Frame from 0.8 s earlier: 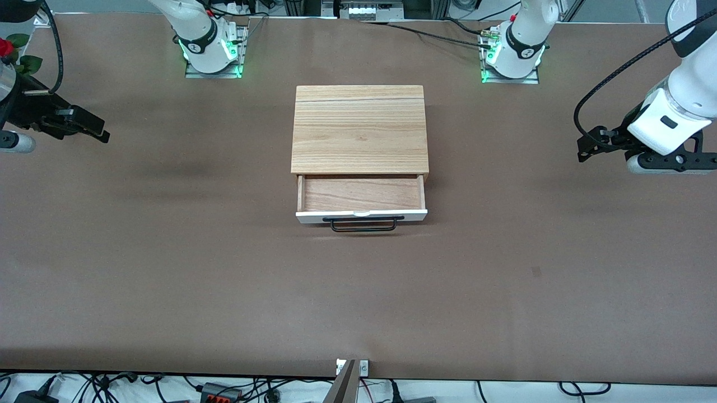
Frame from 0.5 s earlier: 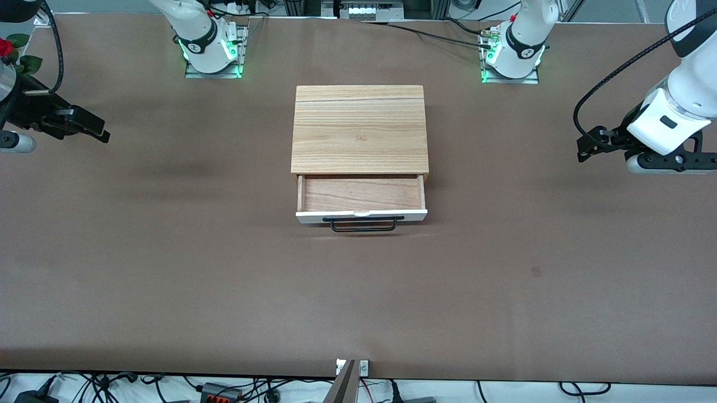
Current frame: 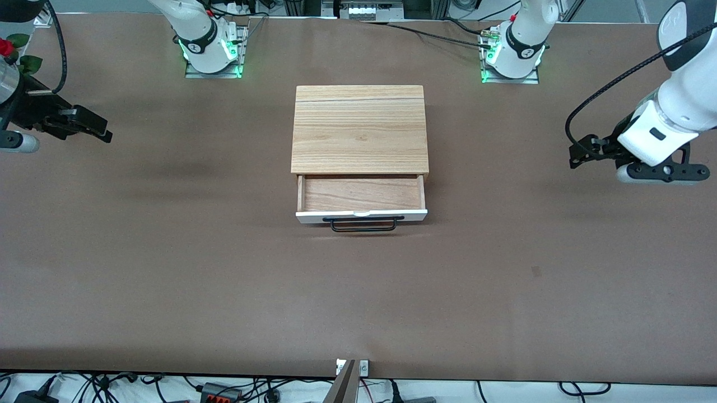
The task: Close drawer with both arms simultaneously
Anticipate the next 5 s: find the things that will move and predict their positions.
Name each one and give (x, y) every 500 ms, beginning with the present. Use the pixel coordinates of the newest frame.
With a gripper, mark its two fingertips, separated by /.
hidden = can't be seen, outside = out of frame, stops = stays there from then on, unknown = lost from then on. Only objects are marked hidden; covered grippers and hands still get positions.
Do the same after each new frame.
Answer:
white-fronted wooden drawer with black handle: (361, 179) (361, 179) (361, 179) (361, 179) (361, 177) (361, 169) (361, 156) (361, 147) stops
robot's left gripper: (572, 165)/(615, 166) (537, 199)/(576, 203) (461, 236)/(494, 245) (427, 233)/(457, 242) (418, 218)/(448, 228) (418, 210)/(447, 220) (416, 197)/(445, 208) (414, 185)/(442, 197) (415, 183)/(443, 195) (416, 181)/(444, 192) (423, 196)/(452, 205)
robot's right gripper: (65, 135)/(106, 137) (130, 162)/(167, 160) (224, 220)/(257, 215) (285, 243)/(315, 238) (295, 235)/(324, 229) (296, 227)/(325, 221) (295, 211)/(323, 204) (289, 195)/(318, 189) (289, 190)/(318, 184) (289, 190)/(317, 184) (284, 193)/(313, 186)

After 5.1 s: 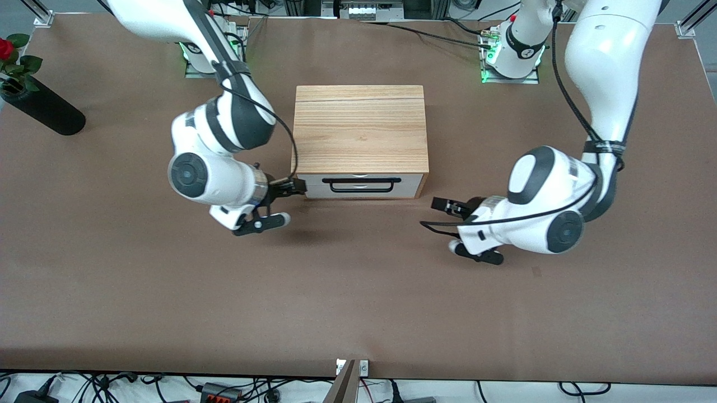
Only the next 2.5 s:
robot's left gripper: (432, 204)/(461, 212) (500, 223)/(531, 234) (563, 211)/(605, 217) (600, 180)/(647, 185) (584, 150)/(630, 153) (574, 149)/(619, 153)
robot's right gripper: (266, 198)/(297, 191) (144, 186)/(183, 185) (52, 151)/(98, 154) (58, 142)/(101, 145) stops

